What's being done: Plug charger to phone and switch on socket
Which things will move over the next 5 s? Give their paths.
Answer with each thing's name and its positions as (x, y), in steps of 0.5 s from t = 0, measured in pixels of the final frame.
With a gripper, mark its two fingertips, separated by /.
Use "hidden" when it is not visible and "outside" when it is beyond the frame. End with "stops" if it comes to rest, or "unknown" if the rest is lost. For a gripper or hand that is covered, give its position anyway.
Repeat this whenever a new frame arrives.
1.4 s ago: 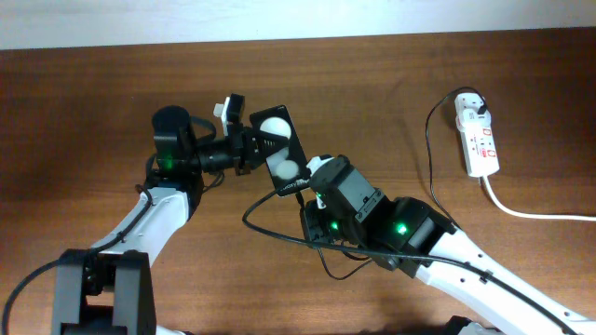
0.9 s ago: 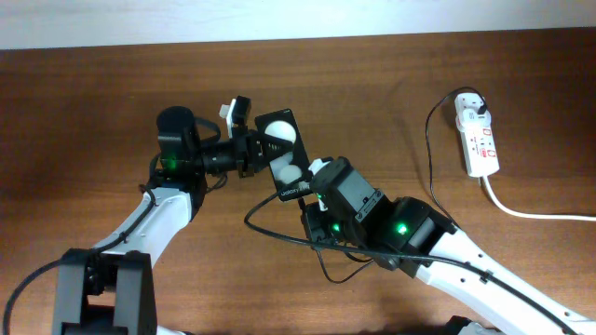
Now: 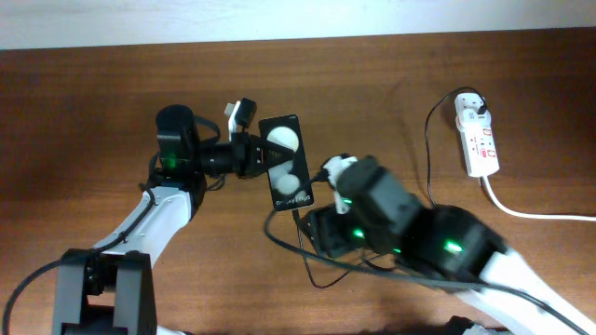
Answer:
black smartphone: (286, 163) (296, 175) (307, 187) (308, 197) (300, 203) (297, 203) (299, 200) (304, 195) (291, 198) (299, 195) (299, 195)
black charger cable: (409, 217) (412, 223) (416, 228) (417, 233) (416, 234) (415, 233) (416, 232) stops
robot's left gripper: (294, 155)/(294, 155) (327, 166)/(327, 166) (318, 184)/(318, 184) (317, 188)/(317, 188) (304, 197)/(305, 197) (301, 196)/(301, 196) (304, 192)/(305, 192) (301, 187)/(324, 182) (270, 186)/(298, 175) (281, 160)/(309, 162) (237, 152)/(271, 145)
robot's right gripper: (302, 225)/(330, 214) (364, 234)/(415, 214) stops

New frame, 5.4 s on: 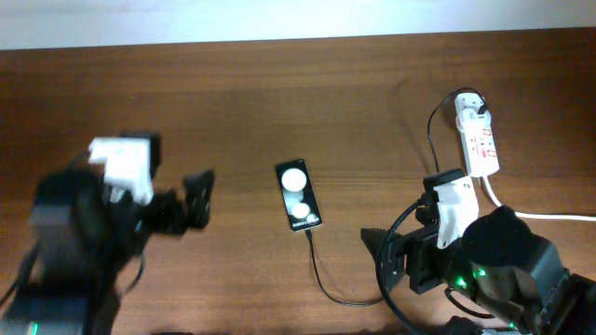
robot's left gripper: (158, 170)/(212, 172) (126, 295)/(187, 292) (130, 315)/(190, 311) stops
robot's right gripper: (364, 232)/(415, 213) (364, 232)/(415, 213) (382, 224)/(432, 211) (423, 192)/(480, 199) (484, 153)/(534, 185) (502, 121)/(538, 158) (510, 111)/(510, 112) (497, 134)/(497, 134) (489, 127)/(489, 127) (484, 131)/(484, 131) (513, 144)/(513, 144)

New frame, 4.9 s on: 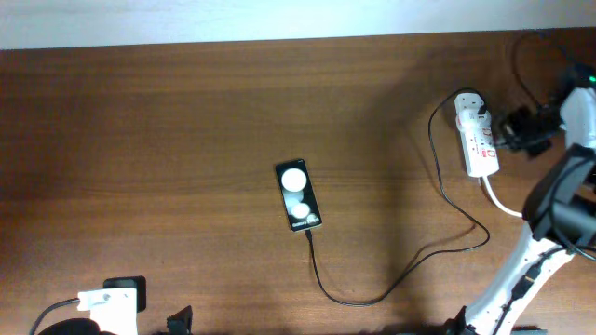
robot's right gripper: (495, 145)/(495, 145) (518, 86)/(519, 87) (520, 80)/(520, 80) (558, 117)/(570, 123) outside outside outside outside (518, 217)/(548, 238) (476, 189)/(504, 211) (434, 195)/(477, 204)

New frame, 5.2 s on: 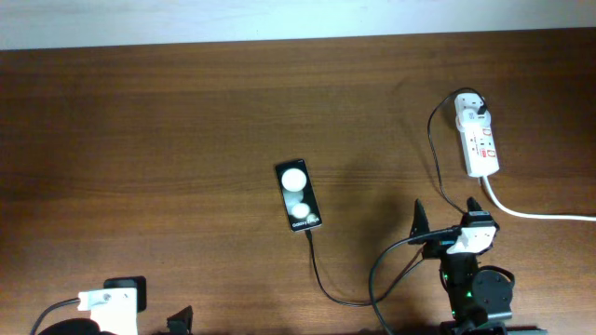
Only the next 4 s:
robot's left gripper: (130, 315)/(191, 311) (130, 315)/(191, 311) (125, 304)/(187, 304) (161, 236)/(213, 244) (164, 211)/(212, 212) stops

